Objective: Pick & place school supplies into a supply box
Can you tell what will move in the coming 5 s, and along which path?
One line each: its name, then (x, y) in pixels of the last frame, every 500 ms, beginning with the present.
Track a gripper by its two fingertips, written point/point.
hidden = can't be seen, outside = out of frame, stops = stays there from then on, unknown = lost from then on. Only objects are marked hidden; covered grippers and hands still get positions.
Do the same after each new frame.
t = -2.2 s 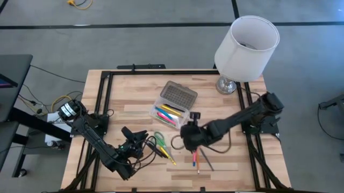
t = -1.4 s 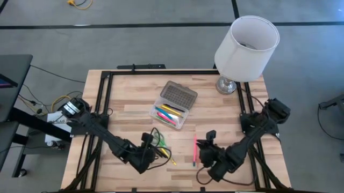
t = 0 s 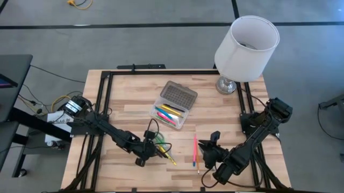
dark pen: (154, 150) (154, 150) (154, 150) (154, 150) (154, 150) (153, 150) (152, 152) (151, 150) (162, 131) (170, 116) (172, 113)
robot's left gripper: (155, 149)/(154, 152) (152, 151)/(151, 153) (147, 152)/(146, 155) (147, 152)/(146, 154) (146, 153)/(146, 153) (146, 152)/(146, 153) (147, 153)/(147, 154) (156, 138)/(156, 139) (165, 118)/(165, 119) (169, 111)/(169, 112) (169, 110)/(169, 113)

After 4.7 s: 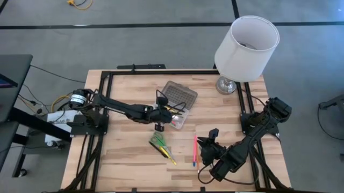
robot's left gripper: (169, 111)/(169, 112) (169, 110)/(169, 113) (166, 114)/(166, 117) (159, 137)/(158, 140) stops
robot's right gripper: (198, 140)/(198, 138) (198, 140)/(198, 138) (198, 140)/(198, 138) (199, 144)/(199, 141) (204, 153)/(205, 151) (206, 157)/(207, 155) (206, 158)/(207, 156) (207, 159)/(209, 156) stops

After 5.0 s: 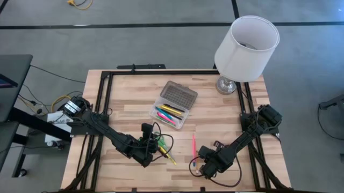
robot's left gripper: (157, 135)/(157, 138) (157, 135)/(157, 138) (157, 135)/(157, 138) (157, 134)/(157, 137) (155, 131)/(155, 134) (145, 124)/(145, 127) (143, 122)/(144, 125) (143, 120)/(143, 123) (143, 120)/(143, 123) (143, 120)/(144, 123) (152, 128)/(152, 131)
robot's right gripper: (209, 158)/(209, 158) (209, 158)/(209, 158) (210, 157)/(210, 157) (213, 152)/(214, 152) (204, 138)/(204, 138) (184, 122)/(184, 122) (174, 110)/(174, 109) (172, 108)/(172, 107) (171, 109)/(173, 105) (172, 113)/(173, 109) (182, 124)/(182, 120)

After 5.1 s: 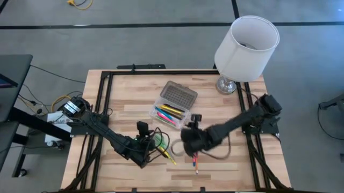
black pen: (158, 150) (158, 150) (158, 150) (158, 150) (158, 150) (158, 150) (159, 150) (159, 150) (155, 151) (150, 151) (149, 151)
robot's left gripper: (154, 130)/(154, 134) (156, 143)/(156, 147) (159, 150)/(158, 154) (158, 148)/(157, 151) (159, 147)/(158, 151) (158, 147)/(157, 151) (158, 148)/(157, 151) (155, 150)/(154, 151) (146, 156)/(146, 157) stops
robot's right gripper: (184, 128)/(185, 124) (196, 139)/(197, 135) (206, 147)/(207, 143) (207, 150)/(208, 146) (207, 150)/(208, 146) (207, 149)/(208, 145) stops

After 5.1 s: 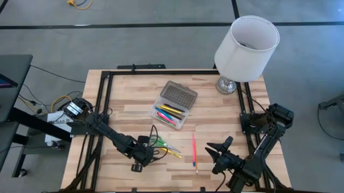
black pen: (149, 151) (152, 153) (161, 137) (166, 126) (170, 117) (173, 112) stops
robot's left gripper: (146, 156)/(146, 157) (149, 154)/(149, 155) (158, 135)/(158, 136) (169, 118)/(169, 119) (170, 111)/(170, 111) (170, 109)/(169, 112) (166, 123)/(166, 127) (162, 138)/(161, 142) (156, 131)/(156, 135) stops
robot's right gripper: (206, 147)/(207, 143) (206, 147)/(207, 143) (206, 147)/(207, 143) (206, 147)/(207, 143) (206, 147)/(207, 143) (206, 147)/(207, 143) (205, 146)/(206, 142) (200, 149)/(202, 146) (196, 152)/(199, 149) (196, 154)/(198, 151) (196, 156)/(198, 153)

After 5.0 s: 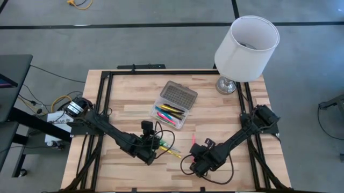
orange pencil: (196, 157) (196, 157) (195, 156) (195, 156) (196, 155) (199, 155) (207, 152) stops
robot's right gripper: (196, 156)/(198, 153) (197, 156)/(199, 152) (198, 156)/(200, 153) (195, 156)/(197, 153) (195, 155)/(197, 152) (201, 154)/(203, 151) (209, 154)/(210, 152) stops

